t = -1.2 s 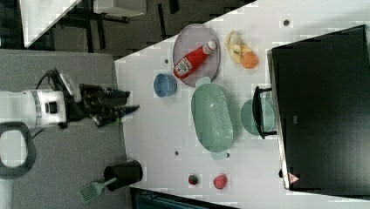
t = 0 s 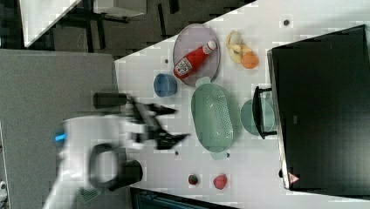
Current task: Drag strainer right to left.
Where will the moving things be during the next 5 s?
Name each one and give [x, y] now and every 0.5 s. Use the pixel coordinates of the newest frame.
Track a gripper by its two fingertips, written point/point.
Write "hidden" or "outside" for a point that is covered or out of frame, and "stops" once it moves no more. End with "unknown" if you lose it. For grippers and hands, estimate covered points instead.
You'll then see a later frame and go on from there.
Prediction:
green oval strainer: [212, 118] [212, 118] [210, 118] [207, 119] [205, 119] [199, 122] [193, 126] [185, 128] [175, 128] [166, 129] [161, 128]
robot gripper: [177, 111]/[190, 135] [207, 111]/[214, 134] [213, 112]/[218, 134] [209, 113]/[214, 134] [205, 114]/[210, 134] [198, 117]/[202, 138] [190, 120]/[193, 142] [182, 122]/[183, 143] [173, 121]/[174, 141] [165, 121]/[165, 140] [159, 120]/[159, 139]

